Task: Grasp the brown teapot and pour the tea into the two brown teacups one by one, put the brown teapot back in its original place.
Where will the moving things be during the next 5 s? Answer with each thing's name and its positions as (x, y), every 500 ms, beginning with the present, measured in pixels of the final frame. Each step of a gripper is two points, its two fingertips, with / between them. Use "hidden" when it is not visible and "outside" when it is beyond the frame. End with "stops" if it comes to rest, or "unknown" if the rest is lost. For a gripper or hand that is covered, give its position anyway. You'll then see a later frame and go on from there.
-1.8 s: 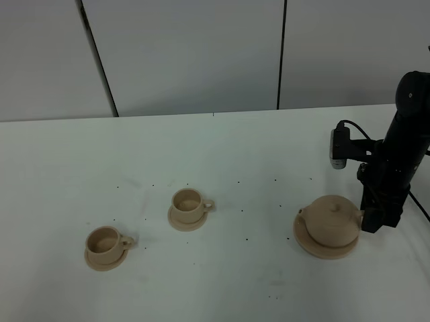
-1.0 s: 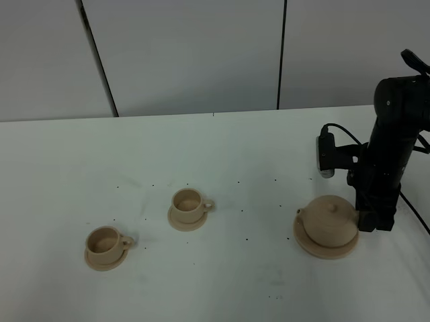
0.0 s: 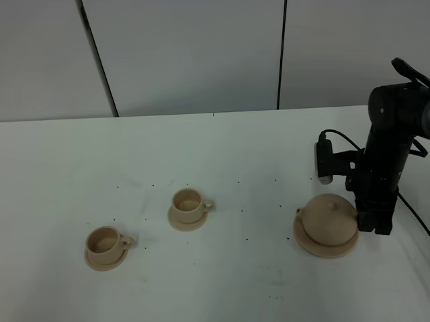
brown teapot: (330, 219) (328, 217) (327, 216) (324, 215) (322, 214) (323, 214) (327, 216) stops
black robot gripper: (365, 230)/(383, 233) (364, 229)/(382, 233) (363, 228)/(380, 233) (359, 226)/(377, 232) (358, 222)/(377, 228) (361, 221)/(380, 226) (364, 225)/(382, 226) (367, 229)/(384, 229) (367, 228)/(384, 230) (366, 226)/(382, 230) (364, 222)/(381, 230)

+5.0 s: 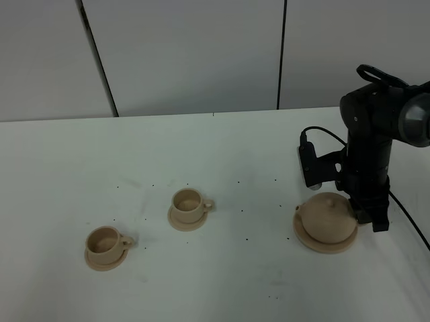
brown teapot: (329, 217) (328, 217) (327, 217) (326, 218) (325, 219) (324, 219) (323, 219) stops
black robot gripper: (364, 222)/(381, 230) (361, 219)/(380, 230) (361, 220)/(378, 231) (361, 221)/(377, 232) (360, 222)/(376, 233) (359, 222)/(374, 233) (357, 222)/(372, 232) (356, 223)/(370, 231) stops

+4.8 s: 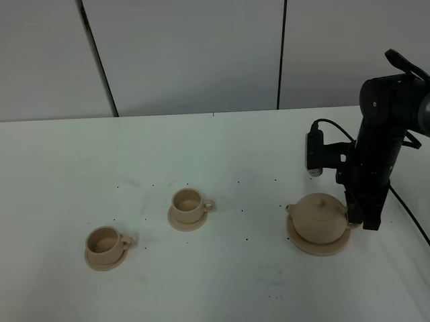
black robot gripper: (355, 222)/(371, 229) (354, 223)/(369, 229) (353, 223)/(367, 229) (354, 225)/(367, 229) (357, 228)/(368, 230) (360, 219)/(370, 223) (362, 211)/(373, 217) (361, 208)/(374, 217) (354, 205)/(377, 215) (350, 205)/(375, 215) (349, 210)/(369, 217)

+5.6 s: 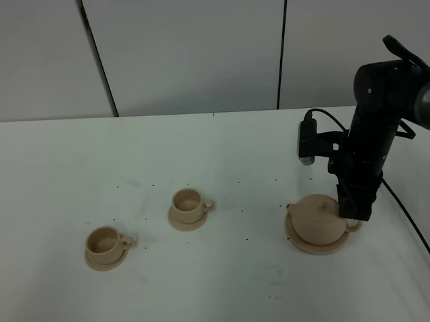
black robot gripper: (347, 216)/(361, 219) (349, 218)/(363, 221) (351, 221)/(365, 223) (352, 223)/(365, 225) (352, 223)/(365, 225) (352, 224)/(365, 227) (352, 225)/(365, 228) (352, 226)/(365, 229) (352, 226)/(365, 229) (352, 226)/(365, 229) (351, 223)/(364, 226)

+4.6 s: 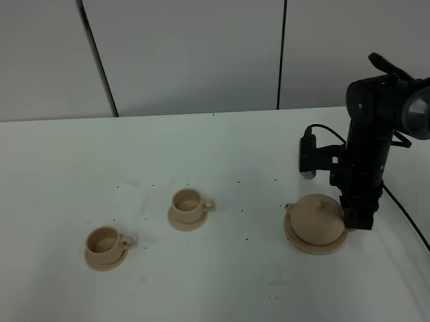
brown teapot: (318, 219) (318, 219) (318, 219) (318, 218) (318, 218) (316, 215) (315, 213) (306, 208) (291, 200) (262, 180) (234, 174)
black robot gripper: (352, 226)/(365, 229) (351, 222)/(364, 226) (351, 222)/(364, 225) (351, 220)/(364, 225) (351, 220)/(364, 225) (349, 217)/(362, 223) (349, 215)/(363, 222) (340, 212)/(355, 218) (325, 205)/(341, 215) (295, 184)/(310, 200) (265, 178)/(273, 193)

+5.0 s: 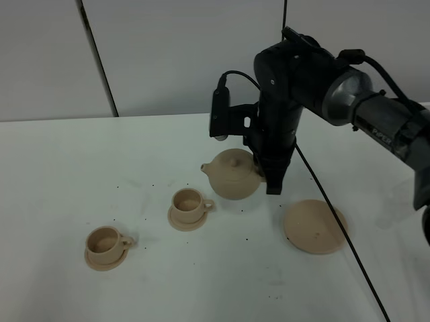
brown teapot: (234, 174) (225, 170) (227, 169) (223, 173) (219, 173) (217, 174) (212, 177) (213, 173) (211, 170) (209, 170) (208, 169)
black robot gripper: (265, 178)/(273, 193) (253, 175)/(259, 192) (255, 175)/(261, 192) (251, 179)/(257, 196) (247, 180)/(254, 197) (245, 181)/(253, 198) (243, 182)/(251, 197) (244, 176)/(253, 192) (243, 172)/(251, 188) (241, 172)/(248, 188) (240, 171)/(247, 188)

